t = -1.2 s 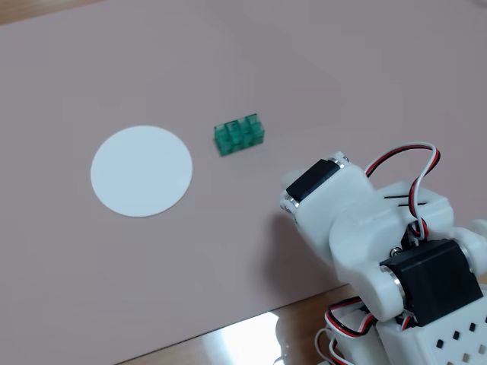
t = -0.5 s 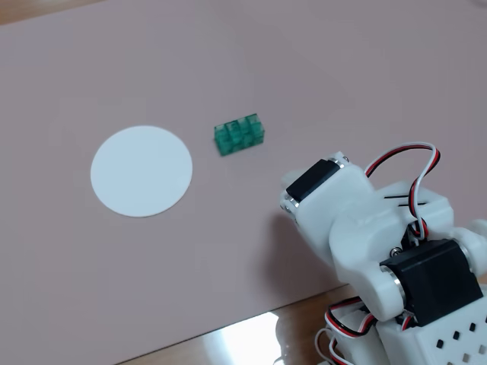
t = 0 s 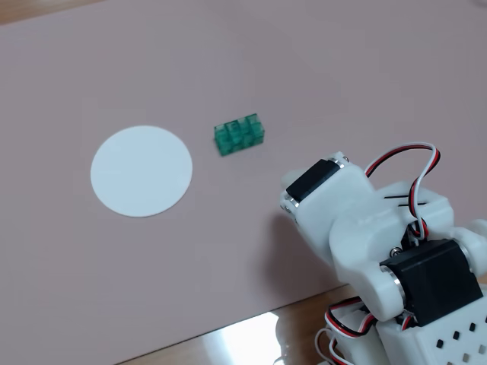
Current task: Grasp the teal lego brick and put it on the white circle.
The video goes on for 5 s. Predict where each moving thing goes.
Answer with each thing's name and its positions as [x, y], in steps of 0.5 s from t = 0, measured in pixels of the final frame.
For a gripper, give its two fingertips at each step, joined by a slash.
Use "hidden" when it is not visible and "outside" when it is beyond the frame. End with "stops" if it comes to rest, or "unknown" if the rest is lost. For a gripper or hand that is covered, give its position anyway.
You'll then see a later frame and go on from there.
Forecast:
teal lego brick: [239, 135] [239, 135] [239, 135] [239, 135] [239, 135] [239, 135] [245, 139] [221, 118] [162, 111] [146, 167] [146, 180]
gripper: [293, 190]/[293, 190] [293, 190]/[293, 190] [293, 186]/[293, 186] [288, 115]/[288, 115] [276, 102]/[272, 93] [267, 146]/[236, 108] [258, 156]/[250, 147] [261, 112]/[253, 100] [157, 115]/[144, 104] [169, 172]/[158, 166] [159, 173]/[117, 147]

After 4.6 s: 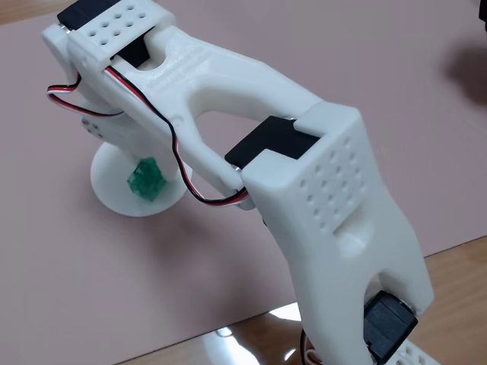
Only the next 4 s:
teal lego brick: [150, 173] [145, 182] stops
gripper: [169, 178]/[159, 171] [157, 173]/[115, 148] [148, 64]/[147, 63] [282, 39]/[282, 39] [309, 121]/[309, 121] [303, 161]/[303, 161] [295, 182]/[295, 182] [294, 194]/[294, 194] [294, 194]/[294, 194]

